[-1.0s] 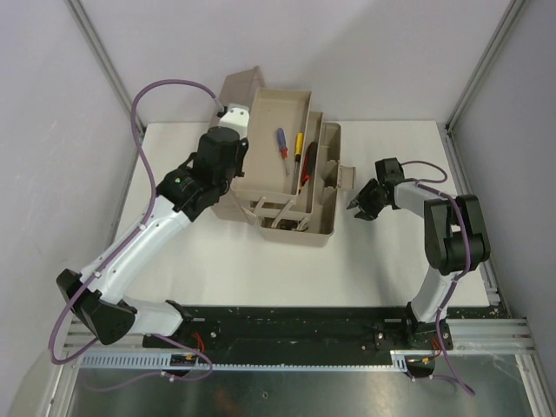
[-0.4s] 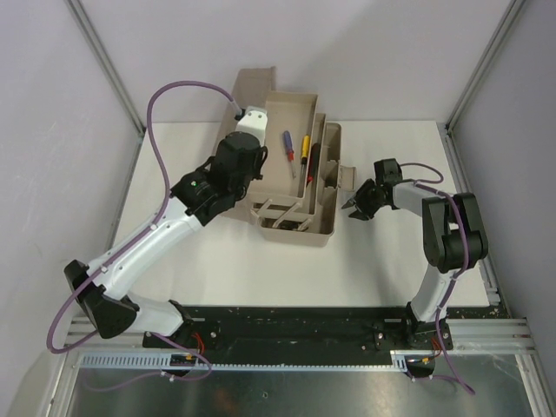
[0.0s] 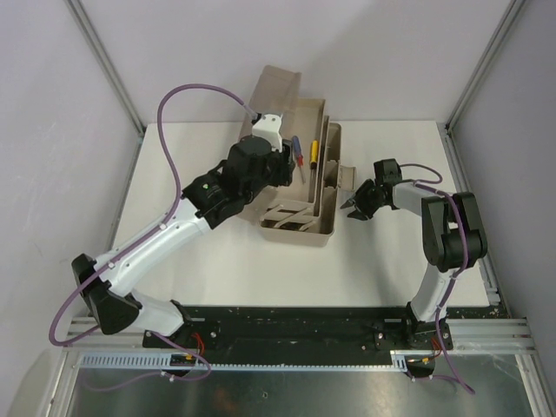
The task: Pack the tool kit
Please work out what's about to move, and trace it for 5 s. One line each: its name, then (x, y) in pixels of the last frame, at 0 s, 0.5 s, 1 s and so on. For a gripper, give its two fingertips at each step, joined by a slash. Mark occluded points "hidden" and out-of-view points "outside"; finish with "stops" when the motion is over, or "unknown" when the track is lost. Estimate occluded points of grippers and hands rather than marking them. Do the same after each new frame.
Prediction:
translucent brown toolbox: (291, 164) (294, 164) (301, 171) stops
robot's left gripper: (276, 159)/(293, 162) (287, 162)/(317, 170) (293, 147)/(323, 158) (245, 151)/(273, 149) (258, 165)/(282, 163) (263, 173)/(287, 171) stops
robot's right gripper: (342, 208)/(348, 215) (340, 205)/(348, 215) (339, 205)/(347, 215) (339, 199)/(350, 211) (343, 190)/(355, 203) (340, 170)/(347, 183) (340, 172)/(339, 188) (340, 169)/(337, 186) (339, 164)/(337, 180) (338, 159)/(343, 174) (337, 157)/(342, 168)

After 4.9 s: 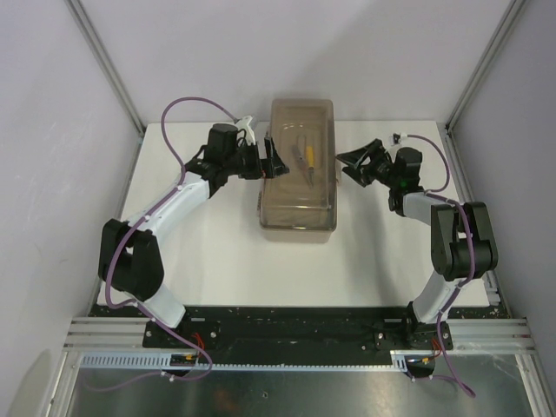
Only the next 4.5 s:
robot's left gripper: (265, 172)/(288, 171) (265, 171)/(288, 170) (264, 170)/(287, 170) (265, 169)/(288, 168) (262, 166)/(286, 165) (267, 165)/(288, 165) (269, 163)/(283, 163) (263, 161)/(283, 162) (219, 160)/(249, 160) (176, 193)/(210, 190)
robot's right gripper: (337, 156)/(342, 168) (337, 162)/(344, 172) (344, 161)/(351, 171) (348, 170)/(350, 172) (341, 169)/(343, 171) (336, 176)/(337, 177) (332, 180)/(333, 180) (341, 178)/(348, 183) (383, 168)/(404, 182) (455, 196)/(479, 220)

